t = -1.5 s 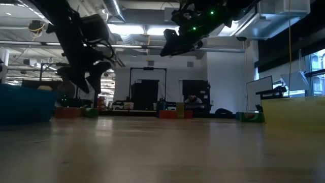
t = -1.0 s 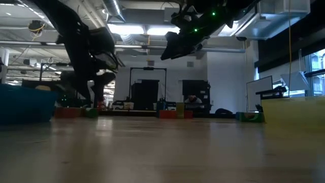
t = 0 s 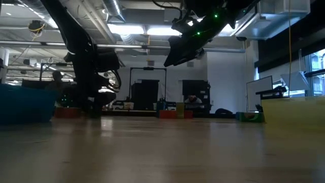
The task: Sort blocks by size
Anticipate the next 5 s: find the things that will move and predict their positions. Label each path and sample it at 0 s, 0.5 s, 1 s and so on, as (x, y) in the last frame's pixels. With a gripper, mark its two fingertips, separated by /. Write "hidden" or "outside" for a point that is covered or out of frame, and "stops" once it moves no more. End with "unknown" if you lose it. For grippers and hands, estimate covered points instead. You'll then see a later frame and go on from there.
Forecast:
green cylinder block: (91, 113) (94, 113) (96, 113) (99, 112) (110, 89) (121, 67) (126, 51) (131, 35) (134, 25) stops
robot's left gripper: (88, 113)/(98, 117) (89, 113)/(98, 117) (91, 114)/(96, 117) (92, 114)/(96, 116) (105, 95)/(109, 95) (113, 71)/(116, 68) (119, 56)/(118, 52) (125, 40)/(124, 35) (129, 34)/(128, 29) (130, 31)/(129, 26) (131, 30)/(130, 24)
robot's right gripper: (165, 66)/(174, 66) (165, 66)/(174, 66) (165, 66)/(174, 66) (165, 66)/(174, 65) (166, 67)/(174, 65) (161, 62)/(168, 60) (148, 44)/(150, 49) (138, 24)/(136, 33) (134, 11)/(132, 22) (133, 13)/(133, 20) (133, 15)/(133, 21)

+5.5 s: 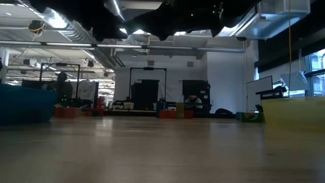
green cylinder block: (132, 26) (144, 32) (172, 39) (225, 35) (267, 32) hidden hidden hidden hidden hidden hidden
robot's left gripper: (127, 37)/(124, 29) (114, 54)/(111, 48) (121, 59)/(120, 56) (132, 27)/(133, 23) (130, 39)/(130, 38) (125, 54)/(123, 55) (125, 54)/(123, 54) (124, 55)/(123, 54) stops
robot's right gripper: (135, 19)/(134, 25) (145, 27)/(144, 31) (173, 34)/(172, 40) (204, 16)/(205, 27) (285, 29)/(287, 36) outside outside outside outside (286, 54)/(294, 57) (237, 63)/(251, 63)

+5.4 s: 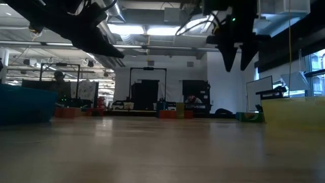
green arch block: (251, 117) (251, 117) (251, 117) (251, 117) (250, 117) (235, 113) (210, 104) (183, 88) (166, 64) (155, 44) (142, 36)
robot's left gripper: (123, 57)/(122, 57) (123, 57)/(121, 57) (123, 57)/(121, 58) (123, 57)/(121, 57) (123, 57)/(121, 57) (123, 57)/(121, 57) (129, 43)/(130, 39) (128, 46)/(128, 45) (131, 51)/(128, 54) (140, 42)/(138, 46) (141, 34)/(141, 37)
robot's right gripper: (229, 72)/(243, 71) (231, 96)/(245, 94) (232, 110)/(246, 109) (232, 117)/(247, 116) (237, 118)/(241, 117) (231, 116)/(233, 116) (201, 101)/(203, 101) (176, 81)/(177, 82) (158, 51)/(159, 53) (152, 28)/(153, 31) (143, 24)/(144, 28)

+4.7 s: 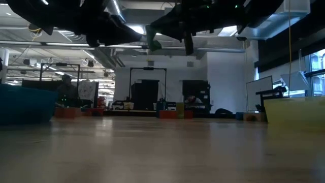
green arch block: (153, 39) (135, 35) (129, 36) (127, 36) (122, 37) (111, 50) (55, 68) hidden hidden hidden hidden
robot's left gripper: (141, 36)/(140, 39) (141, 34)/(141, 37) (141, 35)/(140, 37) (139, 35)/(139, 37) (135, 36)/(135, 38) (129, 44)/(128, 44) (70, 76)/(67, 76) (28, 91)/(22, 90) (19, 101)/(11, 101) (37, 84)/(27, 79) (84, 60)/(80, 60)
robot's right gripper: (151, 27)/(152, 31) (133, 21)/(134, 25) (126, 22)/(127, 25) (125, 16)/(127, 25) outside/(140, 18) (161, 23)/(167, 32) (164, 28)/(172, 33) (166, 30)/(174, 35) stops

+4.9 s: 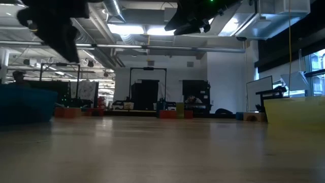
plain wooden rectangular block: (72, 112) (72, 112) (72, 112) (72, 112) (72, 112) (72, 112) (76, 97) (68, 77) (48, 65) (26, 71) hidden
robot's left gripper: (79, 62)/(73, 62) (88, 74)/(88, 76) (82, 90)/(84, 93) (72, 100)/(75, 103) (68, 108)/(71, 112) (67, 113)/(67, 114) (73, 100)/(73, 101) (72, 74)/(72, 74) (49, 65)/(48, 64) (20, 79)/(17, 79) (24, 86)/(18, 86)

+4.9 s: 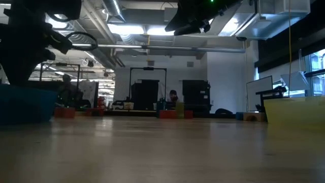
robot's left gripper: (22, 86)/(17, 86) (42, 77)/(33, 74) (83, 72)/(81, 74) (106, 70)/(108, 72) (99, 80)/(103, 83) (93, 102)/(96, 105) (93, 105)/(95, 108) (95, 107)/(98, 109) (94, 108)/(96, 110) (97, 101)/(98, 103) (97, 101)/(100, 102)

